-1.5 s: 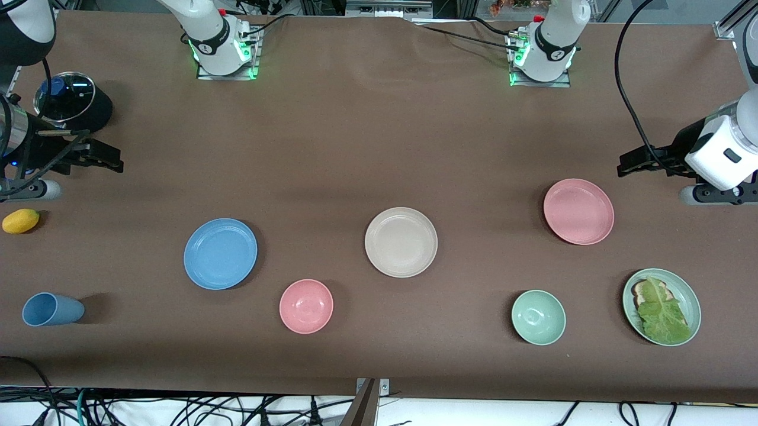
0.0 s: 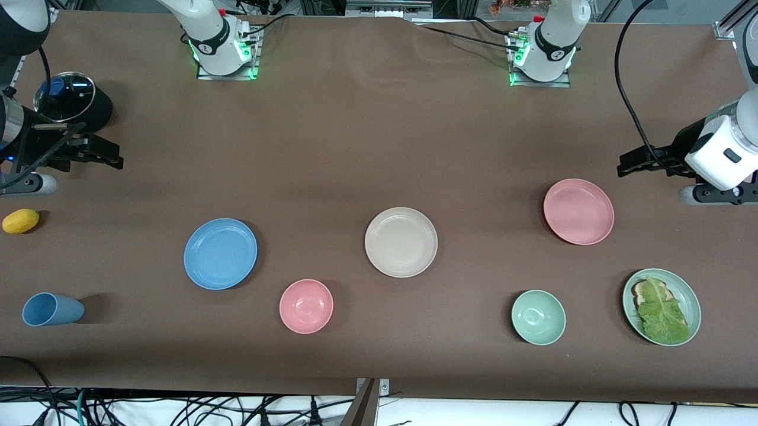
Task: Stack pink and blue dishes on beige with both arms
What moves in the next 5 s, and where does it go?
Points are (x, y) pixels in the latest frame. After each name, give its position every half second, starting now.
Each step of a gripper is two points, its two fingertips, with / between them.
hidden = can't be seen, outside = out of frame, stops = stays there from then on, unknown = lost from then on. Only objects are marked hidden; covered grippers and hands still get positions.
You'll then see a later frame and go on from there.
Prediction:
robot's left gripper: (620, 171)/(665, 171) (620, 171)/(665, 171) (620, 171)/(665, 171) (615, 175)/(660, 175) (589, 205)/(628, 204) (590, 219)/(625, 220) (611, 219)/(642, 226) (613, 216)/(639, 227) (601, 220)/(624, 229) (603, 217)/(624, 226) (594, 207)/(611, 213)
robot's right gripper: (71, 168)/(119, 165) (71, 168)/(120, 164) (71, 168)/(120, 164) (71, 168)/(120, 164) (71, 168)/(120, 164) (76, 173)/(123, 169) (91, 199)/(136, 195) (107, 222)/(149, 218) (110, 226)/(152, 221) stops

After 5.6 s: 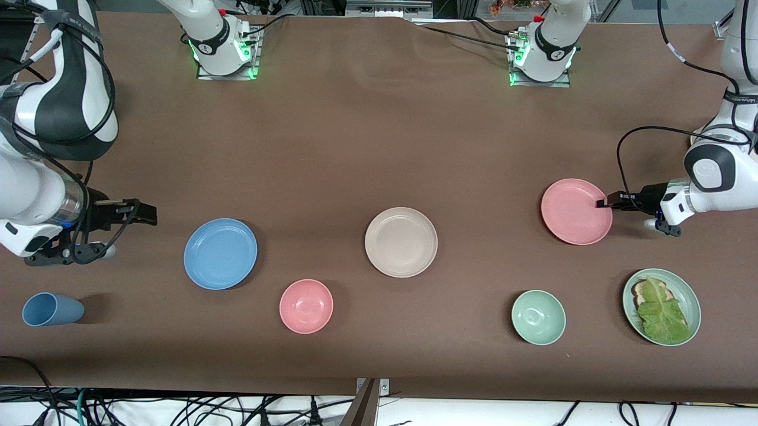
pink plate: (577, 212) (569, 208) (519, 220) (452, 228) (412, 235) (402, 238) stops
robot's left gripper: (598, 204)/(602, 206) (598, 211)/(599, 212) (545, 221)/(547, 221) (483, 225)/(484, 225) (441, 228)/(443, 228) (432, 230)/(433, 230) (431, 231)/(432, 231) (427, 235)/(441, 234) (438, 227)/(468, 227) (490, 206)/(527, 209) (563, 205)/(600, 212)
robot's right gripper: (111, 226)/(153, 221) (110, 226)/(152, 222) (114, 246)/(155, 243) (134, 267)/(172, 263) (156, 275)/(190, 272) (167, 264)/(199, 262) (170, 258)/(199, 256) (178, 257)/(196, 256) (185, 257)/(189, 256) (183, 258)/(185, 258) (188, 249)/(190, 249)

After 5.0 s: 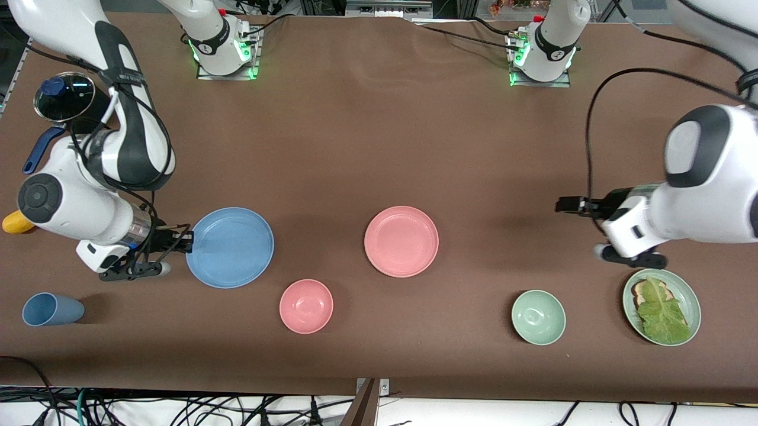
blue plate: (230, 247) (285, 240) (362, 238) (385, 239) (398, 240) stops
robot's left gripper: (560, 205)/(597, 212) (608, 182)/(653, 189) (631, 162)/(681, 170) (641, 159)/(690, 165) (636, 153)/(685, 160) (633, 155)/(682, 162) stops
robot's right gripper: (188, 249)/(189, 249) (240, 237)/(242, 238) (326, 224)/(327, 225) (360, 222)/(361, 223) (368, 220)/(369, 220) (368, 220)/(373, 222) (352, 223)/(373, 234) (314, 231)/(345, 243) (256, 240)/(291, 247) (211, 245)/(249, 248) (178, 230)/(218, 233)

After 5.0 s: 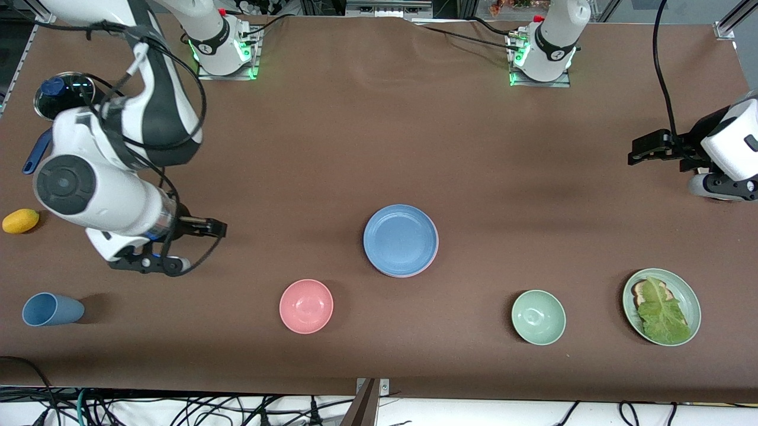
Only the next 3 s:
robot's right gripper: (180, 231)/(220, 234) (159, 218)/(202, 219) (163, 217)/(206, 217) (155, 213)/(198, 214) (144, 205)/(189, 203) (112, 194)/(160, 190) (73, 152)/(124, 148)

